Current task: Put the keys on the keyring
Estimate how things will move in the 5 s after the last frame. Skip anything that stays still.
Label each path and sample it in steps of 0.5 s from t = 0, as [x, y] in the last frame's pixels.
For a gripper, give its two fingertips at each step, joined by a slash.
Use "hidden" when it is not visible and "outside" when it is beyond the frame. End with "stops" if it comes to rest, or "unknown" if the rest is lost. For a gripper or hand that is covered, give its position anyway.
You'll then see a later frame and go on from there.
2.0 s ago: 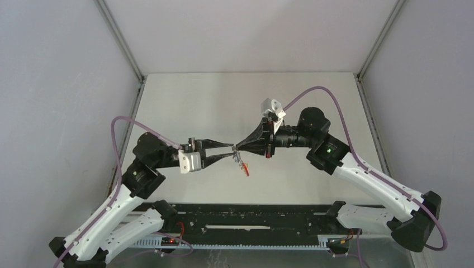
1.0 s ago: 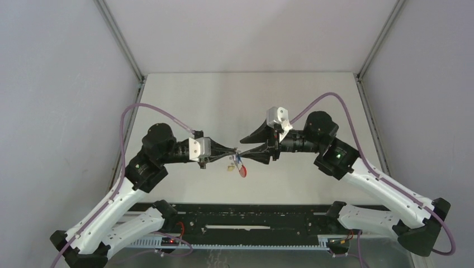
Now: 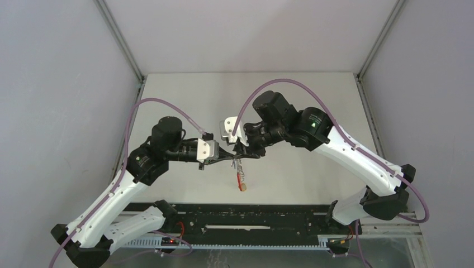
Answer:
yellow-headed key: [243, 186] [237, 177] [238, 182] [237, 182] [237, 183] [237, 182] [237, 180] [239, 178] [240, 179] [241, 181] [245, 180]
robot's left gripper: [234, 157]/[234, 157] [234, 156]/[234, 156] [231, 150]/[231, 159] [230, 146]/[230, 152] [231, 146]/[232, 152] [233, 151]/[233, 151] [233, 151]/[233, 151] [230, 149]/[231, 160] [233, 153]/[234, 159] [233, 153]/[233, 153] [229, 141]/[232, 162]
robot's right gripper: [235, 157]/[234, 152] [234, 154]/[234, 154] [241, 150]/[241, 150] [235, 148]/[235, 148] [234, 147]/[234, 147] [234, 147]/[234, 147] [235, 148]/[235, 148] [236, 151]/[236, 151] [233, 150]/[233, 150] [233, 150]/[233, 150] [237, 145]/[237, 145]

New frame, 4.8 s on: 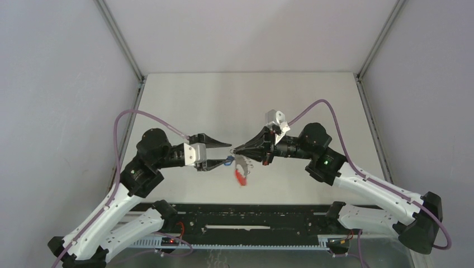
metal keyring holder with red handle: [241, 170] [243, 160] [244, 154] hidden hidden hidden hidden hidden [242, 143] stops
blue-headed key: [229, 161] hidden hidden hidden hidden hidden hidden hidden [267, 145] stops
yellow-headed key: [241, 183] [251, 176] [257, 171] hidden hidden hidden hidden hidden [225, 131] stops
robot's left gripper: [232, 146]/[233, 159] [227, 141]/[232, 163] [234, 143]/[240, 162] [233, 149]/[233, 149] [219, 133]/[219, 133] [221, 118]/[221, 118] [236, 130]/[237, 132] [238, 144]/[242, 163] [179, 98]/[199, 109] [161, 140]/[181, 143] [161, 136]/[181, 136]
robot's right gripper: [234, 149]/[234, 149] [241, 138]/[241, 138] [239, 136]/[239, 136] [240, 136]/[240, 136] [245, 130]/[261, 116] [262, 125]/[280, 118] [273, 126]/[291, 121] [279, 125]/[299, 122] [300, 124]/[321, 128] [316, 131]/[336, 137] [324, 132]/[344, 138]

